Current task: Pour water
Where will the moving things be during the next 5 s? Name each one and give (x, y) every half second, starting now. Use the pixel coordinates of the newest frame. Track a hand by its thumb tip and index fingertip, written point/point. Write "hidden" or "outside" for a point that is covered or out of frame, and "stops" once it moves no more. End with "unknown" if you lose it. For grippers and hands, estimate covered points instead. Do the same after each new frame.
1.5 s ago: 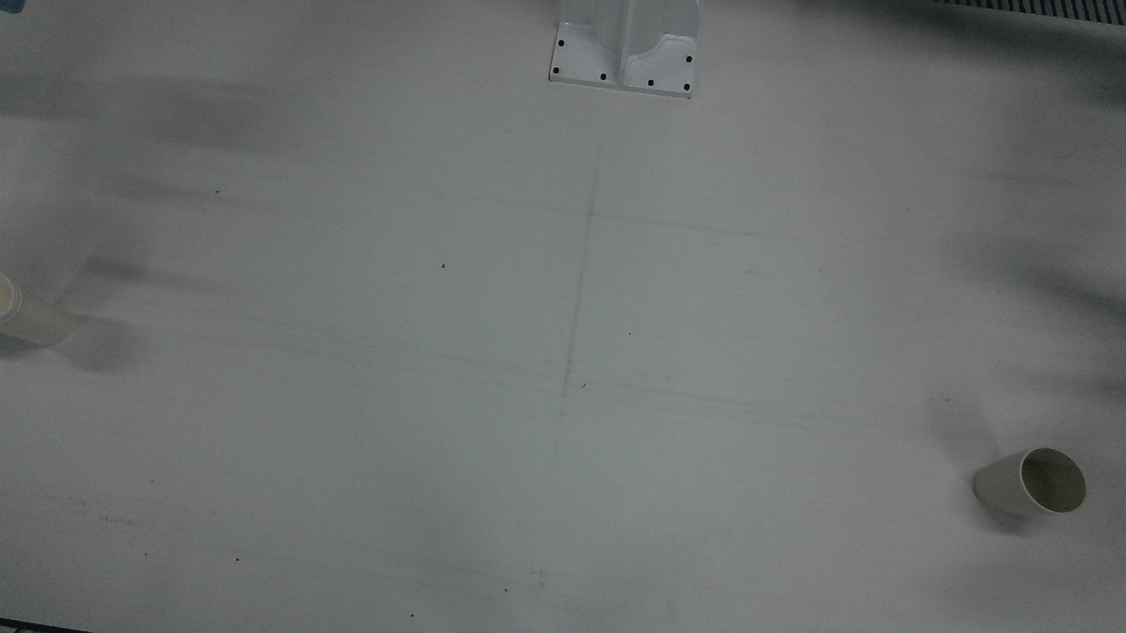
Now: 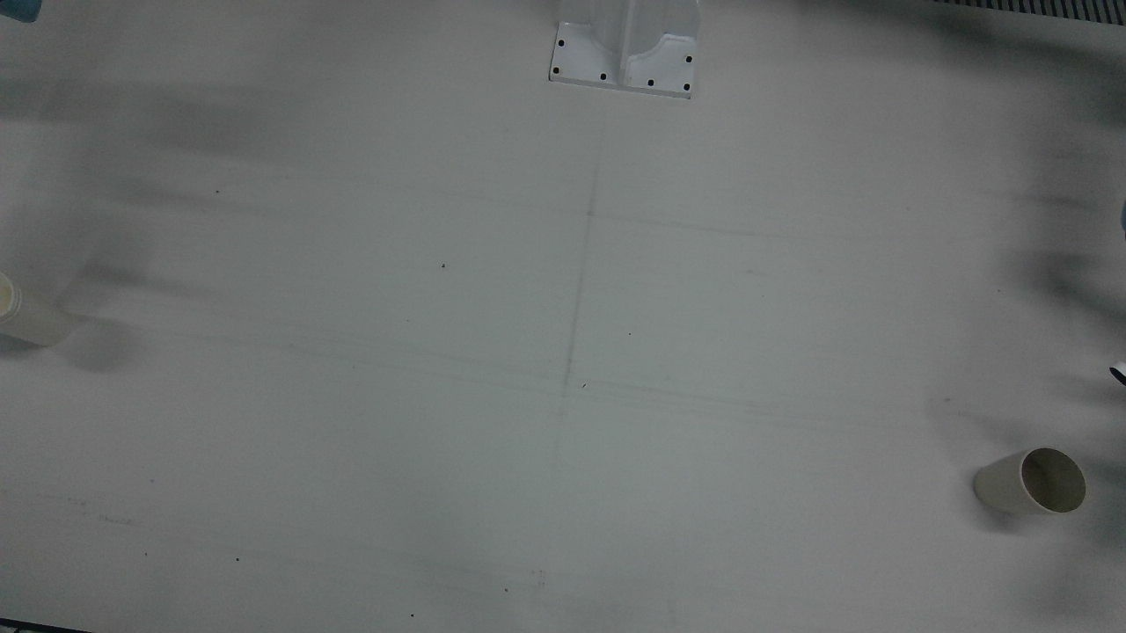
beige cup: (1031, 482) (1031, 482) (1031, 482) (1021, 479) (1013, 476) (1010, 475) (1007, 475) (1004, 476) (987, 464) (959, 461) (941, 471)
right robot hand: (1110, 368)/(1124, 563) (1076, 380)/(1111, 583) (1041, 393)/(1097, 603) (1011, 394)/(1062, 597) (990, 394)/(1028, 576) (988, 394)/(998, 528) (984, 398)/(974, 490) (967, 417)/(969, 493) (947, 416)/(950, 483) (916, 417)/(920, 482) (897, 425)/(904, 494)

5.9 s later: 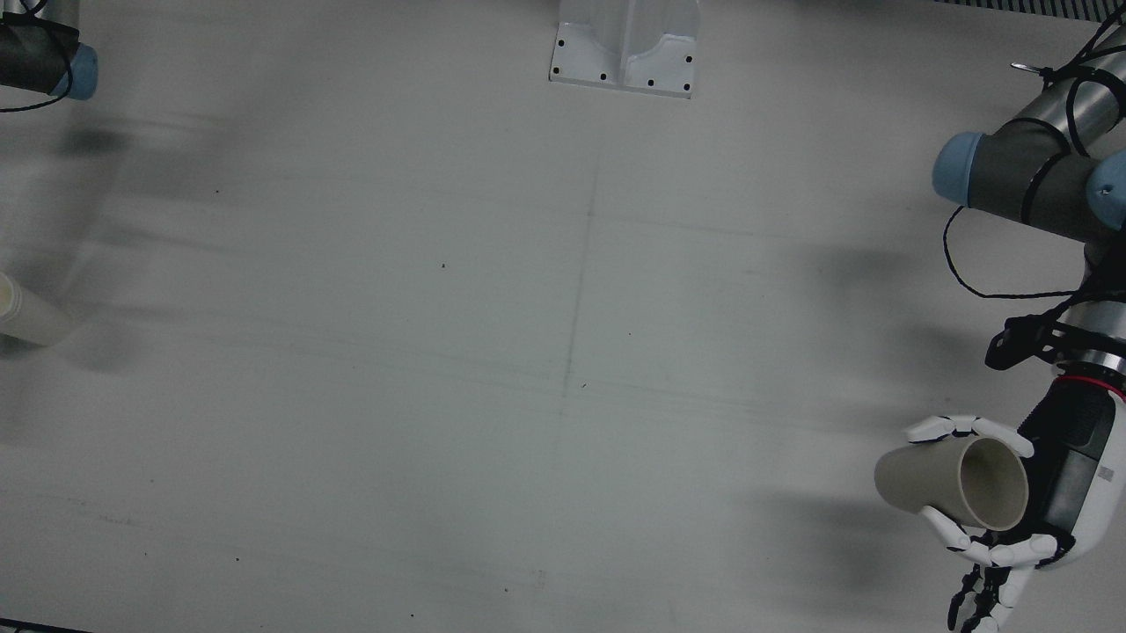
beige cup: (954, 482) (945, 487) (940, 492) (941, 495) (942, 499) (945, 503) (946, 507) (939, 506) (826, 459) (672, 360) (523, 265)
left robot hand: outside outside outside outside (60, 259)/(3, 356) (61, 278)/(13, 353) (58, 294)/(18, 346) (39, 291)/(5, 328) (9, 253)/(0, 276) outside outside
right robot hand: (908, 434)/(924, 508) (898, 440)/(915, 515) (893, 445)/(910, 520) (894, 449)/(912, 523) (896, 453)/(914, 527) (899, 458)/(916, 531) (900, 463)/(918, 535) (892, 462)/(909, 532) (789, 418)/(788, 483) (666, 326)/(631, 378) (546, 237)/(479, 278)

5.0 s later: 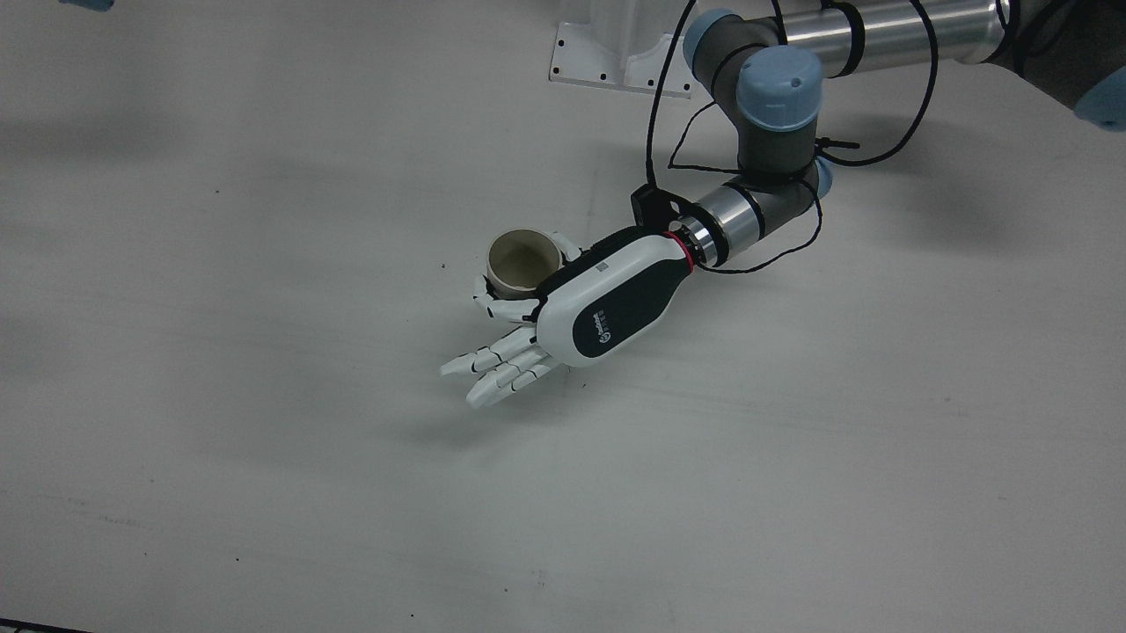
beige cup: (524, 265) (488, 262) (452, 258) (423, 255) (418, 254) (412, 254) (435, 269) (562, 346) (690, 423) (808, 476) (912, 494)
stack of beige cups: hidden hidden hidden (221, 207) (212, 196) (203, 186) (195, 178) hidden hidden hidden hidden
left robot hand: outside outside outside (195, 171)/(209, 214) (188, 158)/(199, 203) (180, 146)/(189, 192) (174, 135)/(181, 183) outside outside outside outside
right robot hand: (547, 237)/(480, 278) (511, 234)/(446, 273) (475, 231)/(412, 269) (446, 228)/(384, 265) (441, 227)/(377, 264) (437, 226)/(371, 263) (455, 240)/(392, 278) (560, 314)/(518, 357) (666, 387)/(644, 435) (769, 438)/(763, 489) (867, 458)/(872, 511)

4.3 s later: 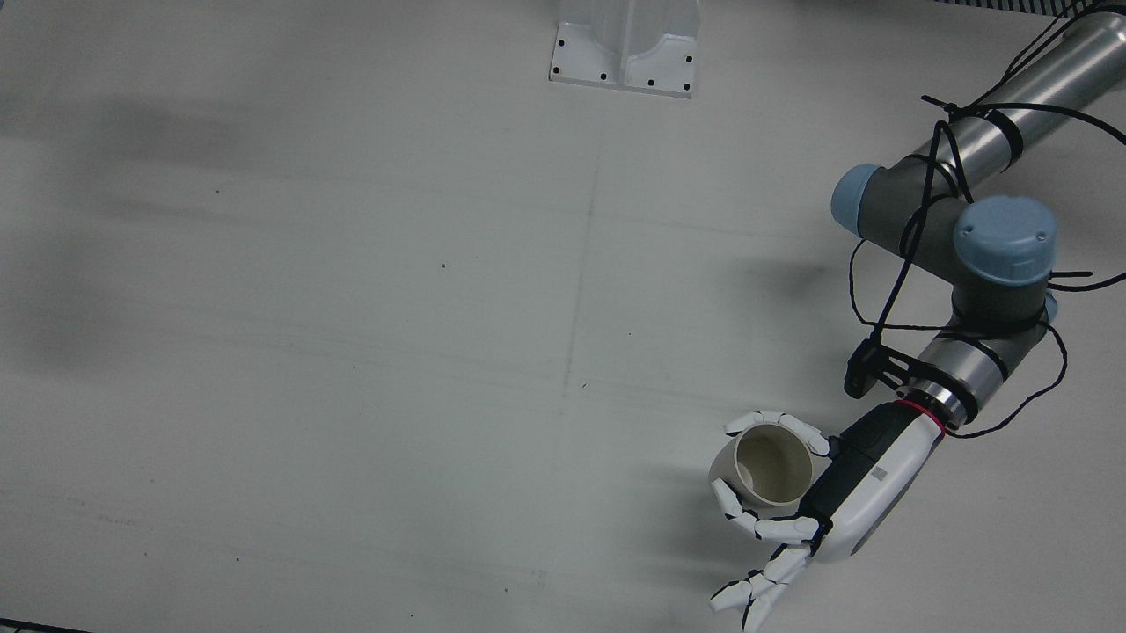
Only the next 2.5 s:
beige cup: (764, 468) (868, 486) (949, 496) (994, 490) (1005, 489) (1005, 489)
right robot hand: (727, 429)/(716, 480) (825, 450)/(826, 502) (904, 461)/(912, 513) (951, 458)/(961, 506) (968, 439)/(975, 526) (976, 416)/(977, 555)

